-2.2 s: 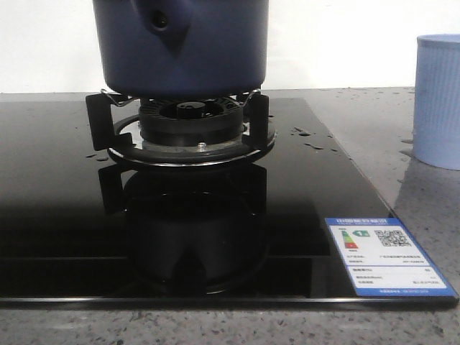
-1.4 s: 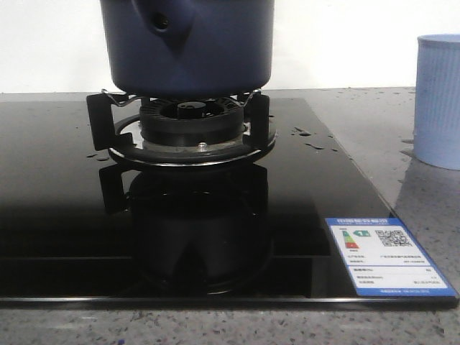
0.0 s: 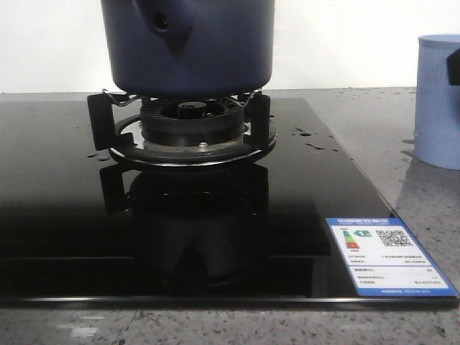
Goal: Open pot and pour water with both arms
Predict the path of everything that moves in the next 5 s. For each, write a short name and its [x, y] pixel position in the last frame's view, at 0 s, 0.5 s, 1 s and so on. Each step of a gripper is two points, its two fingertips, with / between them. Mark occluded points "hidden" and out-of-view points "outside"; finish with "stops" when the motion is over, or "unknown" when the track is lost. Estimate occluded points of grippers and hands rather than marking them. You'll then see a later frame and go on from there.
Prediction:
light blue ribbed cup: [444, 102] [443, 102] [436, 99] [430, 97] [427, 76] hidden hidden hidden hidden hidden hidden
right gripper: [448, 72]/[459, 72] [420, 79]/[459, 79] [401, 76]/[459, 77] [396, 75]/[459, 76] [394, 57]/[459, 59] outside outside outside outside outside outside

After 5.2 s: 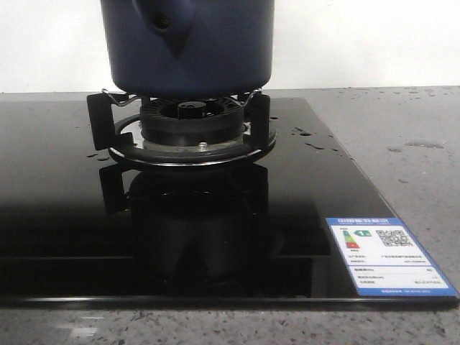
light blue ribbed cup: hidden hidden hidden hidden [449, 14] [450, 98] stops
right gripper: outside outside outside outside outside [436, 82]/[459, 80] [438, 42]/[459, 42] outside outside outside outside

